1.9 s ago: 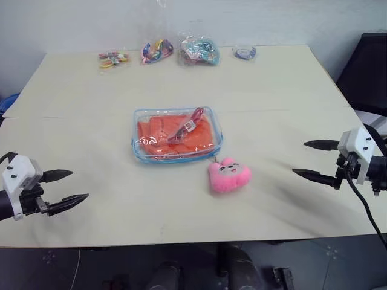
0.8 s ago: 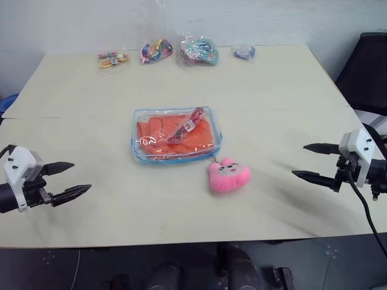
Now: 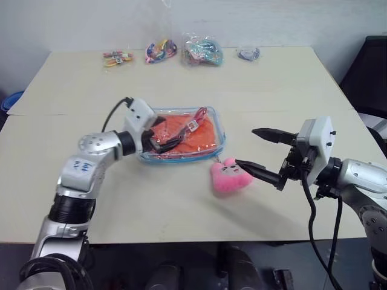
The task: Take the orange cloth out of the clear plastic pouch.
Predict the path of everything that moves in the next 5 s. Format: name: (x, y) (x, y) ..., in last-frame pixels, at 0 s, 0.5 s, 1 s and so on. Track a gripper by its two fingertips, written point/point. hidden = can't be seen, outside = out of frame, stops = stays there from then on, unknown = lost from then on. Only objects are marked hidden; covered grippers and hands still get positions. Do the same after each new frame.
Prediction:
clear plastic pouch with blue trim: (180, 135) (179, 135) (177, 135) (180, 135) (179, 135) (175, 136) (175, 136) (175, 137) (175, 142) (175, 146) (174, 147)
orange cloth: (179, 135) (178, 135) (176, 135) (179, 134) (178, 134) (173, 135) (174, 135) (174, 136) (174, 141) (174, 147) (173, 147)
pink plush keychain: (231, 175) (230, 175) (229, 176) (231, 175) (231, 175) (227, 176) (227, 176) (227, 176) (228, 179) (229, 182) (228, 183)
red item in clear wrapper: (189, 126) (190, 123) (167, 108) (81, 136) (59, 144) (52, 148) stops
left gripper: (166, 119)/(183, 138) (183, 123)/(192, 134) (163, 111)/(165, 114) (65, 141)/(62, 149) (47, 143)/(49, 147) (121, 147)/(125, 168) (148, 148)/(147, 169) (150, 155)/(149, 161) (147, 156)/(147, 171) (145, 156)/(145, 180) (196, 149)/(192, 178)
right gripper: (252, 131)/(235, 161) (250, 130)/(232, 158) (244, 132)/(228, 162) (229, 137)/(220, 171) (223, 138)/(217, 172) (228, 143)/(220, 175) (232, 146)/(223, 178) (235, 153)/(228, 186) (239, 158)/(232, 191) (243, 162)/(237, 195) (251, 162)/(243, 194)

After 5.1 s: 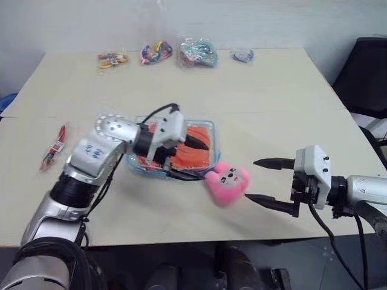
clear plastic pouch with blue trim: (174, 147) (177, 146) (178, 146) (179, 146) (182, 146) (180, 146) (179, 146) (178, 145) stops
pink plush keychain: (227, 183) (230, 182) (232, 182) (233, 184) (231, 184) (231, 186) (231, 186) (216, 188) (204, 188) (204, 188) (200, 187)
red item in clear wrapper: (54, 147) (60, 144) (62, 144) (63, 143) (63, 143) (62, 144) (63, 143) (60, 144) (57, 146) (53, 148) (51, 149)
left gripper: (209, 149)/(204, 178) (212, 157)/(204, 185) (227, 170)/(219, 194) (229, 182)/(224, 195) (203, 188)/(203, 190) (237, 172)/(229, 193) (240, 180)/(231, 197) (220, 183)/(215, 194) (204, 184)/(202, 190) (205, 184)/(202, 190) (200, 183)/(198, 189)
right gripper: (253, 163)/(244, 195) (250, 164)/(239, 194) (258, 163)/(245, 194) (261, 161)/(248, 193) (254, 156)/(243, 187) (262, 161)/(251, 192) (264, 161)/(251, 193) (245, 153)/(235, 183) (224, 147)/(217, 175) (211, 152)/(210, 172) (210, 163)/(211, 167)

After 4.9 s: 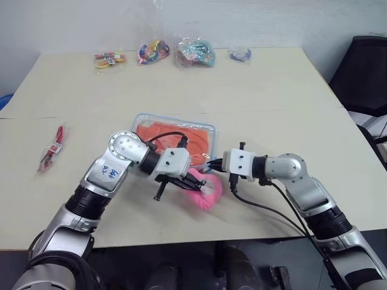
clear plastic pouch with blue trim: (172, 146) (186, 145) (194, 148) (202, 158) (202, 160) (204, 160) (205, 160) (205, 160) (206, 159) (207, 160) (218, 161)
orange cloth: (171, 146) (184, 146) (194, 149) (201, 160) (201, 161) (204, 161) (204, 161) (204, 161) (205, 160) (206, 162) (216, 162)
pink plush keychain: (203, 188) (189, 183) (158, 170) (123, 163) (135, 170) (141, 173) (144, 178) (141, 177) (142, 174) (144, 173) (159, 181)
left gripper: (203, 184)/(201, 190) (187, 178)/(184, 184) (151, 162)/(151, 169) (114, 154)/(113, 163) (125, 152)/(130, 170) (147, 117)/(150, 147) (169, 153)/(161, 181) (174, 154)/(166, 181) (174, 156)/(168, 173) (175, 163)/(173, 167) (190, 163)/(189, 168)
right gripper: (207, 163)/(208, 166) (220, 166)/(221, 170) (232, 170)/(234, 173) (246, 175)/(248, 183) (244, 167)/(243, 192) (250, 160)/(241, 195) (245, 164)/(233, 197) (246, 166)/(234, 199) (249, 169)/(237, 202) (251, 171)/(240, 205) (242, 184)/(233, 210)

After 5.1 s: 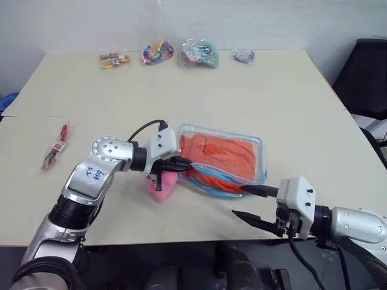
clear plastic pouch with blue trim: (221, 161) (221, 159) (220, 159) (220, 159) (223, 162) (228, 159) (230, 158) (232, 158) (233, 157) stops
orange cloth: (218, 162) (218, 160) (217, 160) (217, 160) (219, 163) (225, 159) (226, 159) (227, 159) (228, 158) stops
pink plush keychain: (162, 182) (159, 185) (152, 181) (154, 182) (162, 182) (173, 181) (176, 182) (179, 183) (180, 183) (182, 183) (184, 182)
left gripper: (193, 163)/(193, 167) (191, 162)/(187, 180) (181, 157)/(179, 176) (184, 164)/(181, 175) (189, 166)/(187, 170) (198, 160)/(198, 164) (202, 161)/(202, 164) (204, 161)/(205, 164) (206, 161)/(206, 165) (207, 161)/(207, 164) (209, 159)/(209, 163)
right gripper: (239, 187)/(232, 211) (241, 184)/(233, 207) (241, 182)/(232, 204) (242, 181)/(233, 204) (243, 181)/(235, 203) (237, 181)/(232, 191) (238, 175)/(229, 185) (244, 172)/(230, 183) (247, 169)/(229, 184) (240, 169)/(230, 180) (229, 169)/(227, 173)

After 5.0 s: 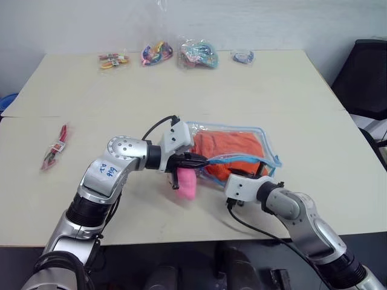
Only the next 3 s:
orange cloth: (229, 155) (235, 163) (243, 168) (277, 156) (342, 99) (329, 145) (326, 166)
pink plush keychain: (184, 182) (188, 178) (188, 178) (185, 183) (178, 191) (171, 195) (169, 197)
left gripper: (209, 159)/(209, 163) (213, 153)/(215, 157) (212, 153)/(212, 158) (204, 159)/(203, 168) (200, 161)/(199, 189) (192, 146)/(190, 175) (181, 137)/(178, 165)
right gripper: (229, 169)/(227, 173) (233, 180)/(234, 184) (248, 176)/(249, 181) (285, 155)/(285, 164) outside (336, 173)/(330, 188) outside

